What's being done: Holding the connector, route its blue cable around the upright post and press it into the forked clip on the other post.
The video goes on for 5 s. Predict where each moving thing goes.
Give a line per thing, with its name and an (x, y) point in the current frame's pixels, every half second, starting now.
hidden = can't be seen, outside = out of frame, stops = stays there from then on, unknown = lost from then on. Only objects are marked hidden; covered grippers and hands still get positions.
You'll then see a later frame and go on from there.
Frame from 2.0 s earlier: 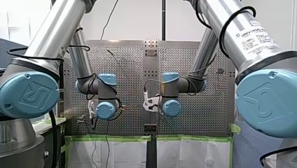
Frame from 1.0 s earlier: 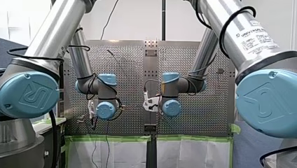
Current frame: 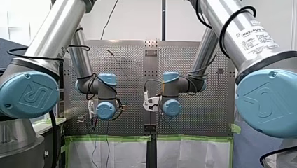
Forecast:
thin blue cable with connector: (108, 132) (107, 134) (107, 136) (107, 136) (108, 129) (107, 120) (106, 112) (101, 102) (90, 94) stops
robot's left gripper: (117, 103) (115, 107) (114, 114) (114, 105) (116, 91) (110, 80) (110, 65) (103, 46) (97, 27) (95, 36) (90, 43)
robot's right gripper: (159, 99) (154, 105) (154, 120) (153, 110) (152, 94) (151, 76) (149, 54) (146, 44) (144, 41) (142, 47) (142, 47)

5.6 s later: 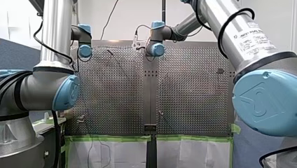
thin blue cable with connector: (88, 96) (89, 95) (93, 99) (97, 102) (99, 104) (103, 106) (109, 107) (112, 109) (116, 109) (121, 109) (124, 106)
robot's left gripper: (83, 51) (92, 56) (99, 61) stops
robot's right gripper: (141, 47) (141, 49) (142, 53) (142, 62) (143, 69) (147, 76) (152, 83) (156, 101) (161, 121) (172, 138) (183, 141)

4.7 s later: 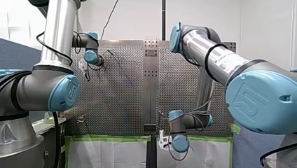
thin blue cable with connector: (123, 108) (125, 104) (126, 103) (126, 102) stops
robot's left gripper: (100, 62) (100, 62) (99, 62) (99, 62) (99, 63) (99, 64) (100, 66) (102, 66) (102, 63) (95, 55) (90, 36)
robot's right gripper: (178, 141) (186, 140) (186, 137) (183, 136) (184, 126) (183, 113) stops

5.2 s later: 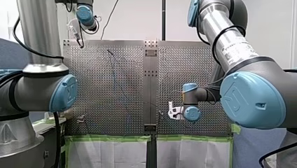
robot's left gripper: (92, 27) (101, 28) (107, 41) (108, 44) (101, 48) (99, 48) (100, 46) (99, 46) (106, 46) (112, 53) (113, 50)

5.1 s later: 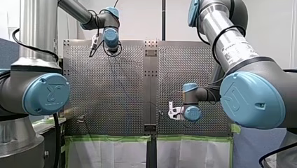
robot's left gripper: (114, 49) (113, 46) (115, 47) (116, 40) (117, 41) (117, 50) (119, 58) (121, 70) (121, 81) (123, 91) (129, 92)

